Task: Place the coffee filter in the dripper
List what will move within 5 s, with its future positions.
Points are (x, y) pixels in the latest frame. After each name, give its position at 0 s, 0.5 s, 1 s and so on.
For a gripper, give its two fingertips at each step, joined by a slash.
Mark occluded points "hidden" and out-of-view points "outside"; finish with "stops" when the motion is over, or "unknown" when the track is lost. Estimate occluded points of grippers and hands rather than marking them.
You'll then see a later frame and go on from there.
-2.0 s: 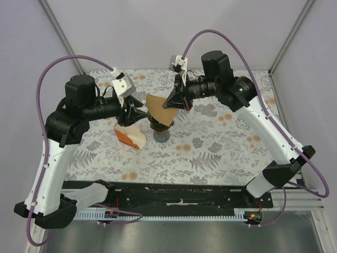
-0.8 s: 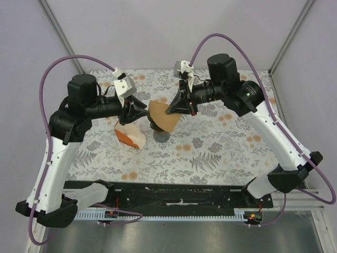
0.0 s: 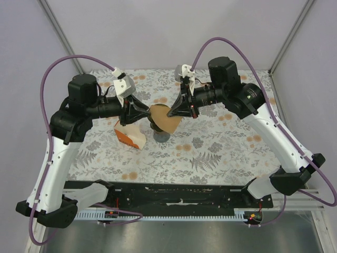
robot's left gripper: (149, 109)/(151, 113) (150, 111)/(151, 116) (150, 111)/(151, 116) (151, 111)/(152, 115) (152, 111)/(154, 117) (153, 112)/(155, 118) (154, 111)/(156, 119) (154, 111)/(156, 116) (154, 109)/(156, 116) (151, 105)/(153, 109) (150, 104)/(152, 107)
robot's right gripper: (168, 114)/(168, 114) (168, 114)/(168, 114) (169, 114)/(169, 114) (169, 115)/(169, 115) (169, 115)/(169, 115) (169, 112)/(169, 112) (167, 111)/(167, 111) (165, 111)/(165, 111) stops

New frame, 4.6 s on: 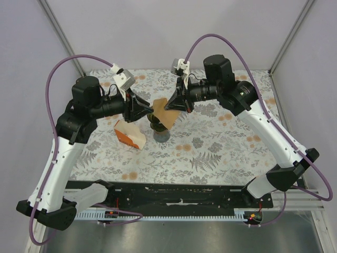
brown paper coffee filter: (166, 113) (166, 117) (166, 119) (166, 118) (164, 119) (163, 120) (166, 111) (168, 99) (162, 99) (159, 110) (157, 117)
robot's left gripper: (150, 104)/(153, 109) (150, 104)/(153, 109) (153, 109)/(154, 111) (154, 112)/(154, 112) (150, 111)/(150, 111) (148, 108)/(148, 108) (145, 104)/(150, 114) (154, 96)/(158, 114) (160, 105)/(160, 105) (150, 115)/(150, 115) (146, 124)/(146, 124)
robot's right gripper: (165, 107)/(165, 107) (163, 111)/(163, 111) (165, 116)/(165, 116) (164, 111)/(164, 111) (163, 114)/(163, 114) (164, 118)/(164, 118) (170, 114)/(170, 114) (175, 98)/(175, 98) (169, 109)/(170, 89) (167, 116)/(168, 94) (160, 118)/(160, 112)

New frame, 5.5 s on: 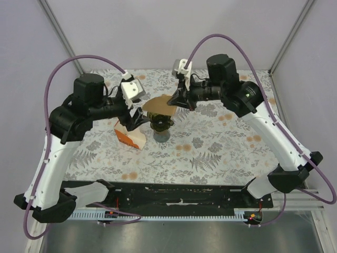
brown paper coffee filter: (160, 105) (164, 99) (153, 107) (150, 109) (148, 121) (150, 122) stops
robot's left gripper: (141, 101)/(149, 118) (140, 104)/(148, 122) (154, 104)/(157, 121) (154, 116)/(154, 116) (152, 125)/(152, 125) (152, 125)/(152, 125) (152, 125)/(152, 125) (152, 126)/(152, 126) (153, 127)/(153, 127) stops
robot's right gripper: (167, 103)/(167, 103) (178, 99)/(178, 99) (163, 104)/(163, 104) (159, 110)/(159, 100) (167, 128)/(167, 116) (166, 125)/(166, 114) (163, 127)/(163, 116) (162, 127)/(162, 115) (162, 125)/(162, 112) (162, 125)/(161, 117) (160, 121)/(160, 112)

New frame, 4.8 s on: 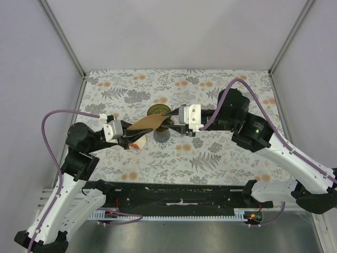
robot's right gripper: (161, 124)/(161, 115) (160, 122)/(160, 114) (168, 126)/(168, 115) (166, 130)/(165, 119) (165, 130)/(164, 121) (163, 128)/(163, 119) (163, 127)/(163, 118) (163, 127)/(163, 117) (162, 127)/(162, 117) (161, 128)/(160, 120) (158, 127)/(157, 122)

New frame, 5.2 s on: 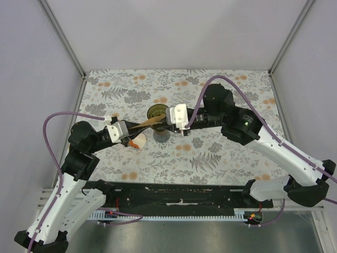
brown paper coffee filter: (151, 122) (150, 124) (149, 120) (157, 118) (158, 120) (157, 122) (156, 122) (155, 123) (154, 121) (153, 112) (142, 81)
robot's left gripper: (151, 124)/(151, 124) (151, 125)/(151, 125) (147, 119)/(153, 134) (147, 93)/(153, 103) (156, 108)/(159, 117) (160, 110)/(163, 116) (159, 104)/(163, 112) (161, 112)/(163, 119) (159, 116)/(162, 122) (153, 108)/(153, 108) (134, 81)/(134, 81)
robot's right gripper: (157, 127)/(157, 123) (154, 125)/(153, 121) (161, 116)/(161, 116) (165, 114)/(165, 114) (163, 119)/(163, 119) (162, 120)/(162, 120) (162, 120)/(162, 120) (162, 120)/(162, 120) (162, 121)/(162, 121) (162, 123)/(161, 119) (150, 99)/(164, 82)

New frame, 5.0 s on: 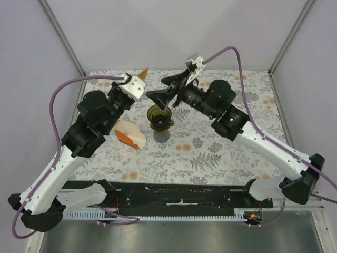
brown paper coffee filter: (141, 78) (139, 75) (139, 74) (138, 73) (140, 74) (142, 75) (144, 75) (145, 75) (148, 74) (151, 77) (153, 76)
robot's left gripper: (133, 80)/(133, 80) (136, 78)/(136, 78) (133, 73)/(133, 73) (134, 72)/(134, 72) (137, 74)/(137, 74) (139, 74)/(139, 74) (139, 71)/(139, 71) (140, 69)/(140, 69) (142, 75)/(148, 81) (141, 73)/(141, 73) (141, 73)/(141, 73)
robot's right gripper: (147, 92)/(161, 80) (138, 82)/(147, 80) (144, 78)/(152, 79) (139, 84)/(147, 82) (137, 74)/(142, 75) (140, 69)/(141, 69) (143, 70)/(145, 71) (140, 70)/(140, 70) (143, 74)/(143, 74) (150, 75)/(150, 75) (153, 74)/(153, 74)

